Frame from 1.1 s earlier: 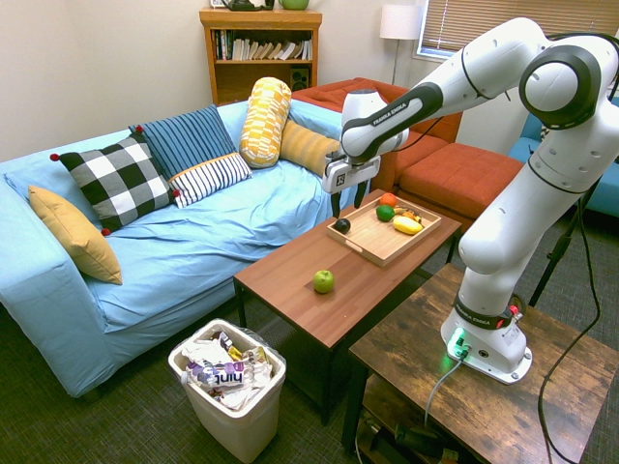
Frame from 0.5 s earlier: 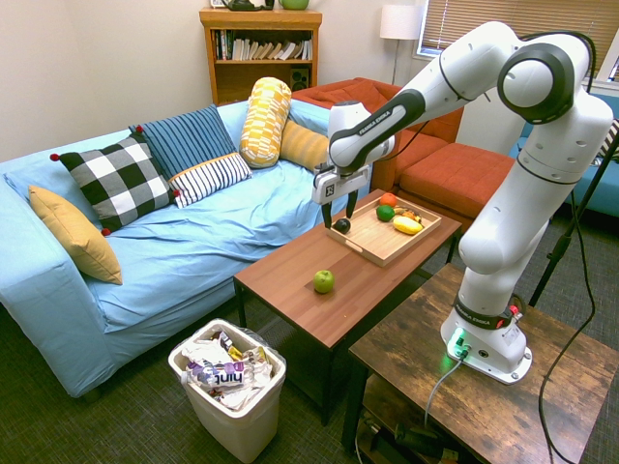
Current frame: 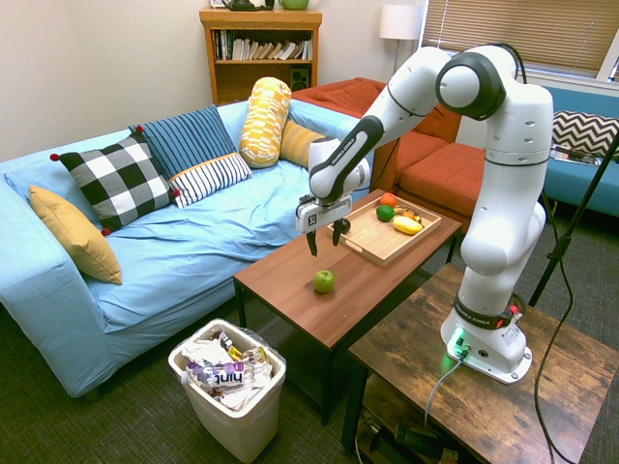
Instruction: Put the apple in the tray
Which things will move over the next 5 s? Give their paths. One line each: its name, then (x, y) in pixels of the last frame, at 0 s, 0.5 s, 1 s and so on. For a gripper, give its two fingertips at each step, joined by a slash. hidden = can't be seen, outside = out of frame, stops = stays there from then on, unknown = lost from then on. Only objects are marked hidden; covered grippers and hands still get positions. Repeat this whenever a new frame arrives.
green apple: (323, 281) (323, 281) (323, 281) (323, 281) (326, 259) (340, 234) (360, 229) (380, 224) (385, 225) (383, 228) (382, 230)
robot gripper: (314, 255)/(336, 245) (314, 275)/(336, 264) (315, 286)/(336, 275) (315, 291)/(334, 281) (319, 268)/(338, 260) (332, 242)/(352, 237) (352, 235)/(371, 232) (372, 228)/(391, 227) stops

